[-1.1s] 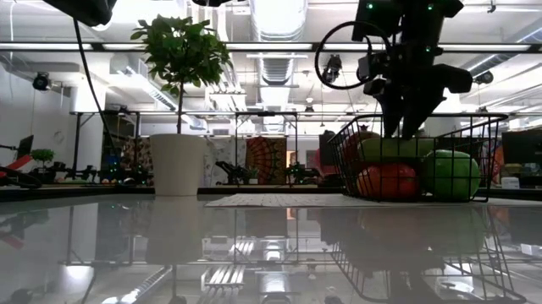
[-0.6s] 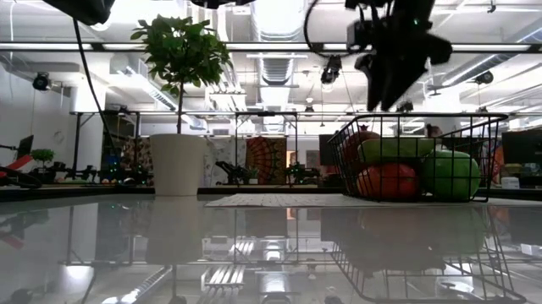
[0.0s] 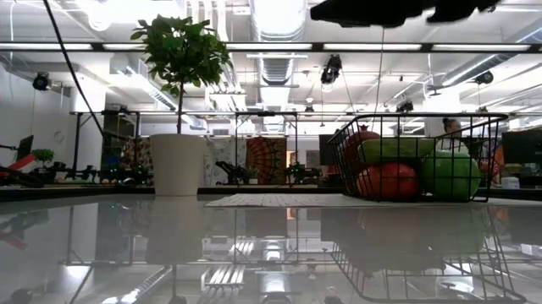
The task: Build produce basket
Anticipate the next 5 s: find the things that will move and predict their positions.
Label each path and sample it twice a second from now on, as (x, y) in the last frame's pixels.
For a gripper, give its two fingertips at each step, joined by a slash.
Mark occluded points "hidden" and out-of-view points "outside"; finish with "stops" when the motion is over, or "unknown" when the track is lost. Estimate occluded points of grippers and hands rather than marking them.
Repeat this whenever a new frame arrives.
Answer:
robot's left gripper: outside (173, 14)/(167, 12) (134, 28)/(132, 28) (124, 27)/(123, 27) (130, 40)/(129, 40) (132, 46)/(131, 46) (133, 51)/(132, 51) stops
robot's right gripper: (317, 16)/(313, 17) (350, 31)/(350, 31) (390, 44)/(389, 44) (419, 23)/(419, 23) (428, 8)/(428, 8) (422, 16)/(422, 16) stops

